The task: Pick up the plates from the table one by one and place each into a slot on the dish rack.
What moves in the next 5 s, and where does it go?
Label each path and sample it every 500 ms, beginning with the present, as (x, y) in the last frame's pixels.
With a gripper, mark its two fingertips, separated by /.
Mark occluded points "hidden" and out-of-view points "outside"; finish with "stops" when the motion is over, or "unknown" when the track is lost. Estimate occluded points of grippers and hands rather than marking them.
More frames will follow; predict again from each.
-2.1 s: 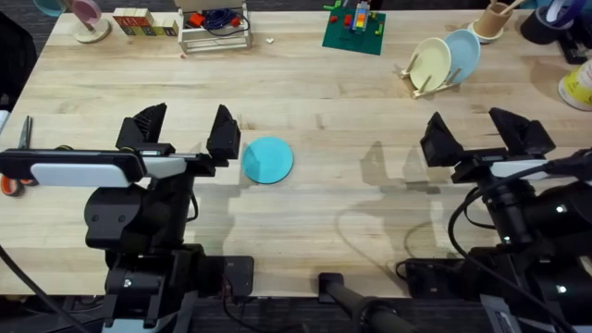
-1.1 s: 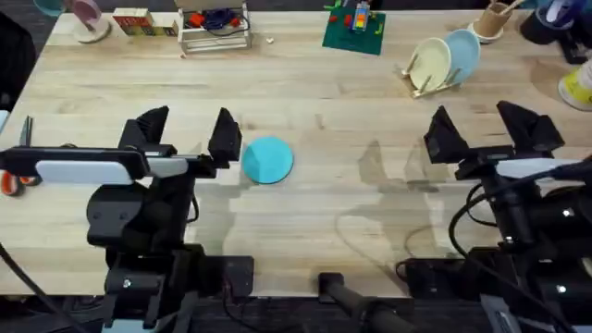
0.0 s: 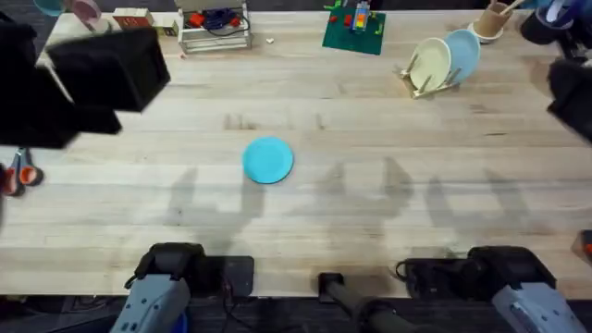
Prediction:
robot's left gripper: (31, 23)/(138, 31) (74, 31)/(164, 30) (122, 49)/(195, 46) (165, 59)/(165, 59) (211, 77)/(211, 77) (239, 110)/(239, 110) (254, 137)/(254, 137) (259, 150)/(259, 150) (260, 154)/(260, 154) (260, 153)/(260, 153) (252, 129)/(252, 129)
robot's right gripper: (565, 62)/outside (520, 63)/outside (500, 65)/(572, 56) stops

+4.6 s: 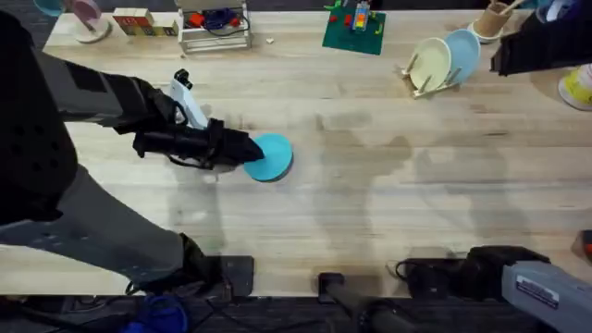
robot's left gripper: (260, 153)/(260, 153) (248, 118)/(248, 118) (246, 123)/(246, 123) (249, 134)/(249, 134) (254, 150)/(254, 150) stops
robot's right gripper: (500, 64)/(573, 55) (500, 64)/(573, 55) (500, 64)/(573, 55) (500, 64)/(573, 55) (500, 64)/(573, 55) (500, 64)/(573, 55) (467, 60)/(521, 68) (395, 69)/(437, 88) (311, 99)/(353, 110) (272, 138)/(313, 140) (260, 152)/(299, 151)

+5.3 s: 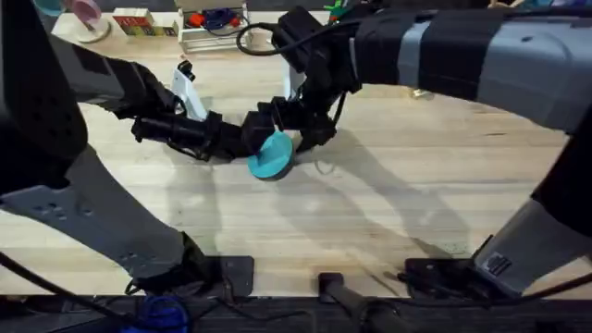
teal plate: (270, 154) (270, 154) (270, 154) (269, 154) (266, 154) (280, 155) (330, 139) (372, 101) (409, 73) (425, 66) (446, 57)
robot's left gripper: (256, 149)/(256, 149) (256, 149)/(256, 149) (256, 149)/(256, 149) (256, 149)/(256, 149) (255, 147)/(255, 147) (253, 149)/(253, 149) (233, 121)/(233, 121) (226, 113)/(226, 113) (199, 89)/(199, 89) (169, 86)/(224, 90) (169, 96)/(225, 99)
robot's right gripper: (258, 150)/(297, 150) (256, 142)/(296, 144) (257, 147)/(296, 149) (258, 148)/(293, 149) (272, 143)/(273, 143) (283, 150)/(283, 150) (334, 126)/(334, 125) (365, 78)/(365, 78) (416, 58)/(416, 58) (430, 52)/(430, 52) (450, 48)/(450, 48)

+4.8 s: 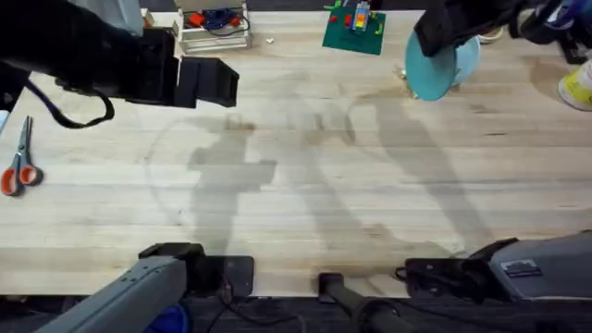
teal plate: (430, 64) (469, 48) (504, 33) (520, 27) (518, 35) (517, 44) (503, 33) (491, 32) (475, 30) (465, 32) (463, 40)
robot's right gripper: (438, 49)/(438, 49) (479, 42)/(479, 42) (517, 16)/(517, 16) (531, 18)/(531, 18) (535, 32)/(535, 32) (526, 35)/(526, 35) (509, 25)/(509, 25) (498, 24)/(498, 24) (491, 10)/(492, 10) (466, 27)/(466, 27) (471, 28)/(471, 28)

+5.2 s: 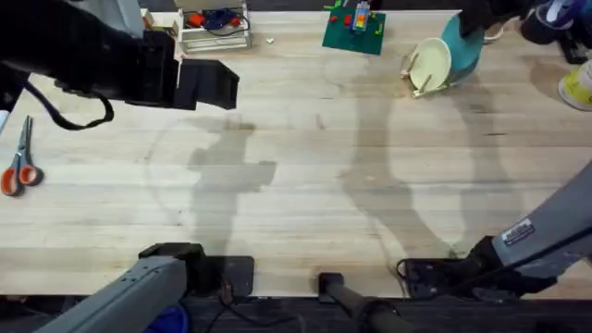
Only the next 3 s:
teal plate: (462, 43) (458, 51) (451, 59) stops
robot's right gripper: (468, 32)/(468, 32) (462, 39)/(465, 38) (462, 39)/(465, 38) (465, 36)/(469, 34) (484, 41)/(494, 38) (480, 43)/(522, 32) (516, 22)/(583, 5)

